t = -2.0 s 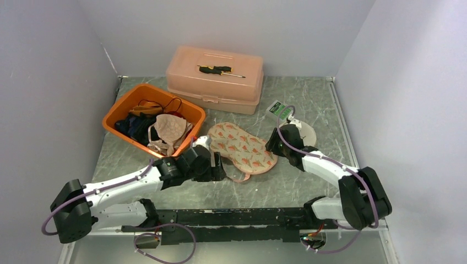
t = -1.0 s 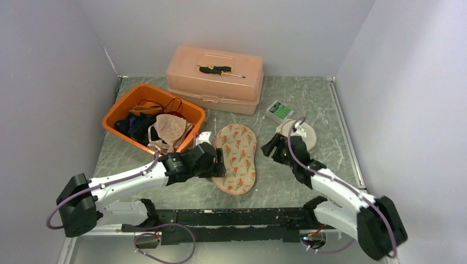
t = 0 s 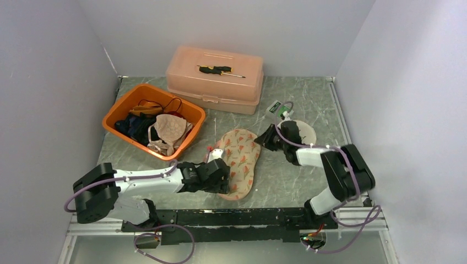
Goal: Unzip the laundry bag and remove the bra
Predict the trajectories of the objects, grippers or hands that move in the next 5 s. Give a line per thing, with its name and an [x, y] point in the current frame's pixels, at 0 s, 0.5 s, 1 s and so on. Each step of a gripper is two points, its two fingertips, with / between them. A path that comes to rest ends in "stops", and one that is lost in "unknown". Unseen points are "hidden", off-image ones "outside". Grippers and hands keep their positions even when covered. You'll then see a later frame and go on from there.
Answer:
floral mesh laundry bag: [236, 163] [236, 164] [238, 159] [239, 157] [238, 158] [237, 159] [235, 160] [233, 160] [230, 160] [234, 153] [240, 150]
robot's left gripper: [213, 186]/[228, 188] [205, 163]/[221, 162] [212, 152]/[233, 154] [219, 187]/[239, 192] [215, 175]/[233, 174] [218, 185]/[233, 177] [237, 188]/[245, 173] [233, 178]/[236, 171] [229, 169]/[229, 168] [225, 155]/[225, 154] [230, 155]/[230, 154]
robot's right gripper: [254, 140]/[257, 141] [263, 161]/[269, 164] [268, 154]/[281, 159] [267, 144]/[278, 150] [264, 161]/[273, 166] [264, 162]/[274, 167] [269, 164]/[280, 168] [268, 166]/[279, 169] [268, 157]/[282, 158] [261, 154]/[272, 151] [253, 162]/[267, 160]

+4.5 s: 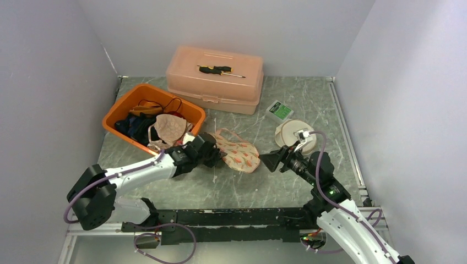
floral mesh laundry bag: [234, 152] [240, 150] [239, 152] [239, 154] [239, 153] [241, 144] [245, 144] [246, 147] [242, 149] [239, 154] [238, 156]
robot's left gripper: [225, 155]/[225, 154] [231, 154]/[232, 153] [225, 169]/[232, 163] [230, 165]/[231, 164] [227, 165]/[231, 162] [223, 168]/[236, 156] [228, 165]/[236, 150] [214, 150]/[230, 149] [225, 163]/[235, 184] [227, 153]/[233, 174] [229, 155]/[232, 166]
robot's right gripper: [259, 155]/[271, 152] [252, 162]/[266, 161] [254, 164]/[267, 167] [255, 169]/[265, 176] [255, 168]/[255, 169] [261, 154]/[261, 154] [265, 153]/[264, 154] [266, 155]/[265, 155] [262, 157]/[263, 157] stops

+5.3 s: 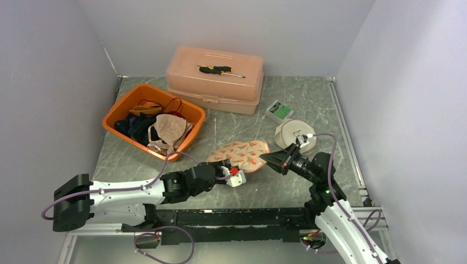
floral mesh laundry bag: [238, 156] [237, 160] [233, 148] [234, 148] [236, 134] [238, 128] [240, 126] [241, 125] [243, 124] [242, 131] [241, 138]
robot's left gripper: [229, 161]/[230, 162] [225, 159]/[225, 160] [230, 147]/[230, 148] [231, 144]/[232, 145] [230, 129]/[231, 130] [233, 130]/[234, 131] [221, 128]/[239, 145] [216, 158]/[230, 159] [228, 142]/[235, 130] [234, 133]/[235, 128] [231, 135]/[231, 135]
robot's right gripper: [261, 155]/[261, 156] [270, 150]/[279, 151] [265, 157]/[272, 159] [264, 153]/[269, 157] [265, 144]/[265, 154] [261, 141]/[261, 142] [266, 141]/[266, 141] [268, 138]/[268, 139] [266, 141]/[266, 142] [265, 143]/[265, 144] [264, 145]/[265, 149]

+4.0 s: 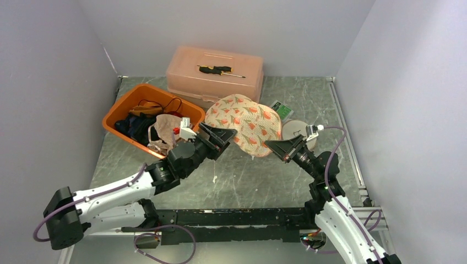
floral mesh laundry bag: [243, 124] [242, 131] [241, 138] [240, 146] [241, 139] [242, 132] [243, 128] stops
robot's left gripper: [229, 142]/[235, 130] [234, 133]/[235, 128] [230, 136]/[230, 136] [226, 136]/[226, 135] [230, 125]/[230, 125] stops
robot's right gripper: [266, 141]/[266, 142] [265, 143]/[265, 144] [264, 144]/[265, 149] [270, 145]/[278, 143] [264, 153]/[268, 149] [250, 154]/[254, 151] [251, 147]/[255, 145] [251, 141]/[254, 141] stops

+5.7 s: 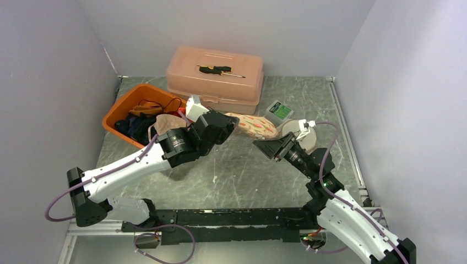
floral mesh laundry bag: [251, 125] [251, 125] [250, 128] [249, 129] [249, 129] [249, 129] [249, 130] [251, 134] [254, 137] [250, 142] [241, 148]
robot's left gripper: [237, 119]/[237, 119] [236, 120]/[236, 120] [235, 121]/[235, 121] [233, 122]/[233, 122] [233, 122]/[233, 122] [233, 122]/[233, 122] [233, 123]/[233, 123] [235, 125]/[235, 125] [239, 129]/[239, 129] [244, 135]/[244, 135] [220, 161]/[235, 159]
robot's right gripper: [255, 140]/[258, 140] [257, 141]/[261, 139] [257, 140]/[261, 138] [258, 139]/[260, 138] [258, 139]/[259, 138] [259, 137]/[260, 137] [260, 139]/[260, 139] [263, 144]/[263, 144] [275, 151]/[275, 151] [270, 163]/[270, 163] [261, 174]/[261, 174]

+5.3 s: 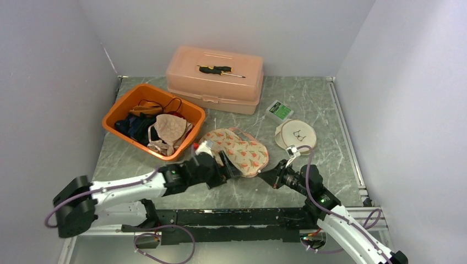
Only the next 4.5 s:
floral mesh laundry bag: [234, 152] [232, 151] [231, 152] [232, 153] [235, 152] [241, 149] [247, 146] stops
robot's left gripper: [226, 180]/[241, 172] [234, 186]/[248, 174] [237, 184]/[249, 174] [237, 177]/[246, 168] [237, 168]/[237, 168] [236, 160]/[236, 160] [236, 159]/[237, 159] [225, 157]/[237, 151] [228, 186]/[240, 175] [235, 183]/[245, 171]
robot's right gripper: [259, 174]/[259, 174] [256, 177]/[256, 177] [255, 179]/[255, 179] [253, 180]/[253, 180] [256, 178]/[256, 177] [262, 171]/[262, 171] [258, 176]/[258, 176] [255, 174]/[255, 174] [251, 177]/[251, 176] [248, 180]/[248, 180]

